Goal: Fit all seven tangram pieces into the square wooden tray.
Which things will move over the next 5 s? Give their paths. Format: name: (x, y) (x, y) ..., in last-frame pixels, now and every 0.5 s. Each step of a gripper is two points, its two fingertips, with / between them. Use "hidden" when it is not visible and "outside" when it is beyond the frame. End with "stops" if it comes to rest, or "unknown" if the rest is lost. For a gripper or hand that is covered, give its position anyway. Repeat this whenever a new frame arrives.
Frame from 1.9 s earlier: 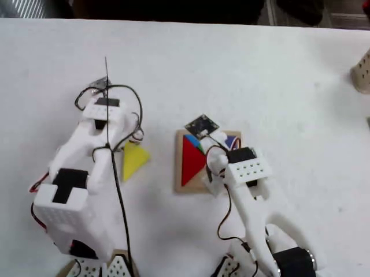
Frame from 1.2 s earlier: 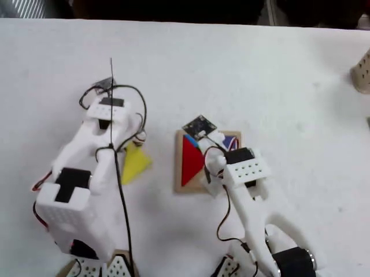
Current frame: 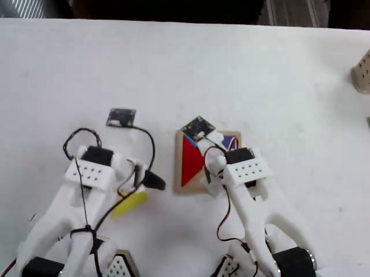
yellow triangle piece: (129, 194) (119, 195) (113, 195) (113, 193) (113, 185) (135, 170) (176, 162) (188, 163) stops
left gripper: (120, 184)/(165, 186) (118, 193)/(161, 199) (117, 197)/(155, 206) (116, 195)/(137, 199) (116, 185)/(127, 187) (139, 170)/(150, 173) (178, 164)/(189, 168) (188, 162)/(198, 166) (187, 159)/(197, 162) (181, 157)/(195, 161) (166, 162)/(181, 166)
right gripper: (203, 181)/(209, 177) (203, 181)/(209, 177) (204, 181)/(209, 177) (205, 180)/(210, 177) (216, 180)/(222, 177) (235, 181)/(241, 179) (239, 185)/(246, 182) stops

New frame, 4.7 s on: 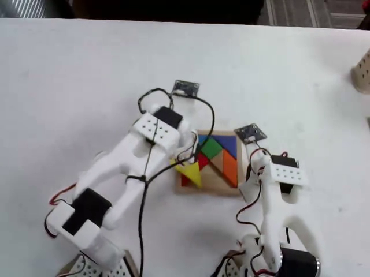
left gripper: (179, 157)/(195, 161) (157, 166)/(172, 169) (110, 154)/(124, 156) (93, 148)/(107, 148) (91, 145)/(105, 144) stops
right gripper: (240, 185)/(246, 182) (240, 184)/(247, 181) (222, 166)/(229, 162) (192, 153)/(198, 149) (185, 151)/(191, 148) (193, 160)/(199, 156) (202, 168)/(208, 165) (205, 171)/(211, 168) (205, 171)/(211, 168) (206, 166)/(212, 163) (203, 159)/(209, 156)

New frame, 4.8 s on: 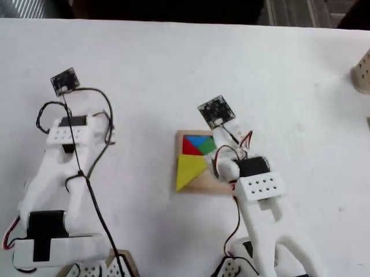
yellow triangle piece: (189, 167) (189, 170) (188, 171) (188, 171) (188, 171) (188, 170) (189, 170) (197, 171) (202, 171) (202, 171) (209, 175)
left gripper: (91, 145)/(105, 144) (91, 145)/(105, 144) (91, 145)/(105, 144) (111, 147)/(124, 149) (126, 153)/(138, 155) (140, 158)/(153, 161) (157, 167)/(168, 170) (176, 171)/(187, 174) (180, 164)/(190, 167) (180, 161)/(189, 164) (191, 165)/(201, 168)
right gripper: (207, 160)/(213, 157) (197, 159)/(203, 155) (202, 167)/(209, 164) (208, 176)/(214, 173) (209, 174)/(216, 171) (211, 172)/(217, 170) (227, 173)/(233, 172) (236, 173)/(242, 173) stops

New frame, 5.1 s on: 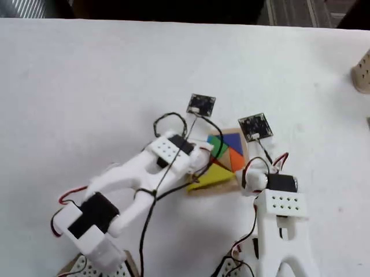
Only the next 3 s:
yellow triangle piece: (211, 175) (218, 178) stops
left gripper: (194, 166)/(204, 169) (196, 167)/(205, 170) (204, 174)/(213, 178) (182, 168)/(192, 172) (130, 174)/(142, 177) (111, 191)/(124, 193) (92, 209)/(105, 210)
right gripper: (237, 174)/(243, 173) (242, 172)/(248, 172) (243, 172)/(249, 172) (242, 174)/(248, 173) (236, 185)/(242, 183) (230, 196)/(236, 193) (224, 206)/(230, 203)

